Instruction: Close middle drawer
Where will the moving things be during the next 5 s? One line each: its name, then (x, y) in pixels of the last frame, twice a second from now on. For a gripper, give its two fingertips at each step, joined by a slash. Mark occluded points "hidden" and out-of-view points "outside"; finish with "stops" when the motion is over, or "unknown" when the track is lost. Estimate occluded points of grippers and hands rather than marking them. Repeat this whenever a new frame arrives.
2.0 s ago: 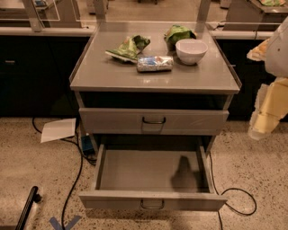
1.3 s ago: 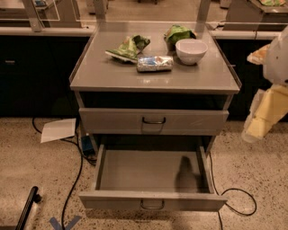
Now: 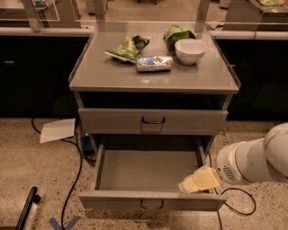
robot gripper: (184, 191)/(181, 185) (190, 173)/(188, 168) (201, 164)/(199, 159) (193, 184)/(191, 177) (184, 203)/(183, 196) (184, 206)/(184, 199) (189, 202)/(190, 196) (189, 203)/(190, 198) (189, 204)/(189, 199) (191, 206)/(192, 201) (193, 208)/(194, 203)

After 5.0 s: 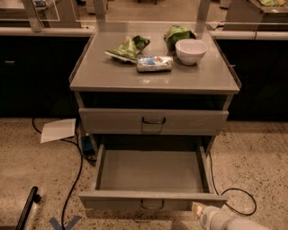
grey drawer with black handle: (152, 176) (152, 175) (152, 172) (152, 168) (152, 164) (152, 161) (152, 161) (152, 161) (152, 160) (152, 156) (152, 150)
robot gripper: (193, 208)/(194, 203) (188, 206)/(189, 201) (183, 202)/(184, 197) (180, 197)/(180, 193) (174, 190)/(174, 185) (170, 180)/(170, 176) (172, 180)/(172, 175) (182, 181)/(182, 177) (189, 181)/(189, 176) (190, 174)/(190, 169) (189, 163)/(189, 159)

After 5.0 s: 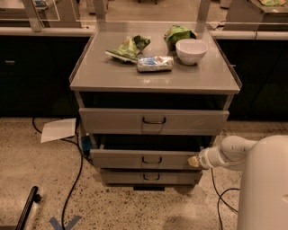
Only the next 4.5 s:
robot gripper: (189, 163)/(189, 159) (189, 162)/(189, 158) (190, 159)/(190, 155) (194, 156)/(194, 152) (195, 155)/(194, 152) (194, 158)/(194, 154) (194, 166)/(194, 162) (190, 164)/(189, 160) (190, 164)/(190, 160) (181, 166)/(180, 163)

